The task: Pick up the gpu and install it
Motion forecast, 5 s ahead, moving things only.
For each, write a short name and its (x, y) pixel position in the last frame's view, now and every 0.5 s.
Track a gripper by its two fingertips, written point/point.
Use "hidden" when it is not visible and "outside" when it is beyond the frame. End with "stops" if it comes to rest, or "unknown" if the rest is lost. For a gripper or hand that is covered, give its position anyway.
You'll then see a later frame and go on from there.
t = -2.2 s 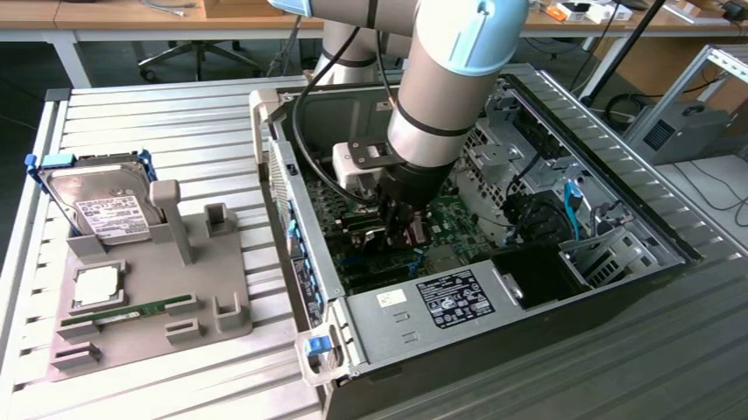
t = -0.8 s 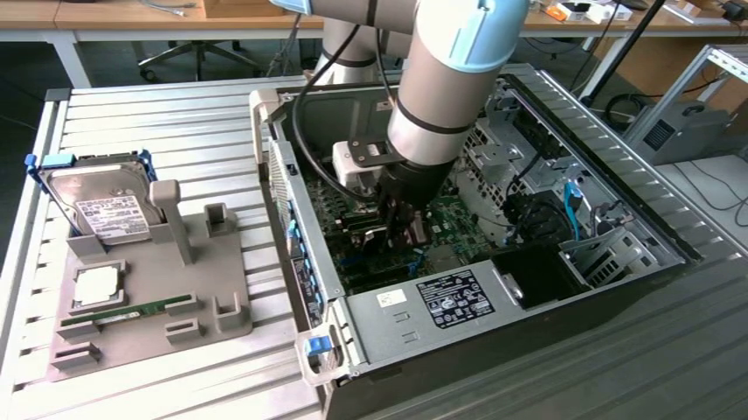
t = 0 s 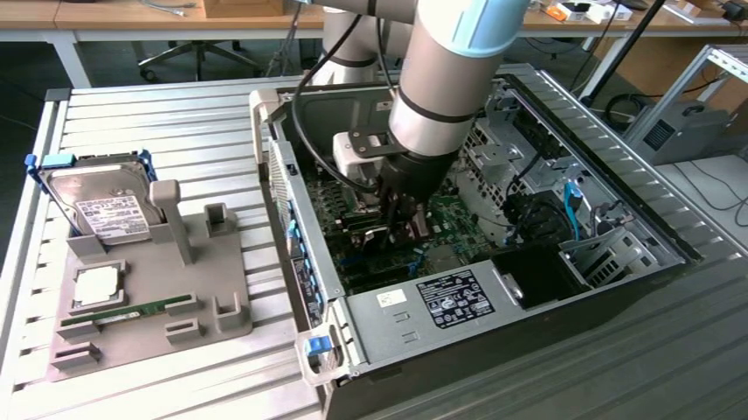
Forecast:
gripper: (385, 227)/(391, 243) (386, 221)/(393, 237) (388, 213)/(395, 229) (389, 206)/(396, 222) (390, 198)/(397, 214) (391, 194)/(398, 210) (391, 194)/(398, 210) (391, 194)/(398, 210) (391, 194)/(397, 209) (394, 201)/(394, 202) (393, 202)/(393, 203)

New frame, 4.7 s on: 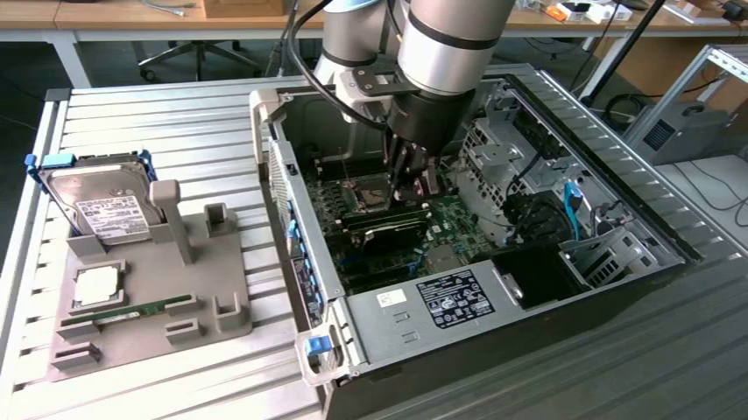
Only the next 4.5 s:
gripper: (394, 201)/(394, 202) (392, 204)/(392, 204) (387, 210)/(387, 210) (383, 216)/(383, 216) (381, 220)/(381, 220) stops

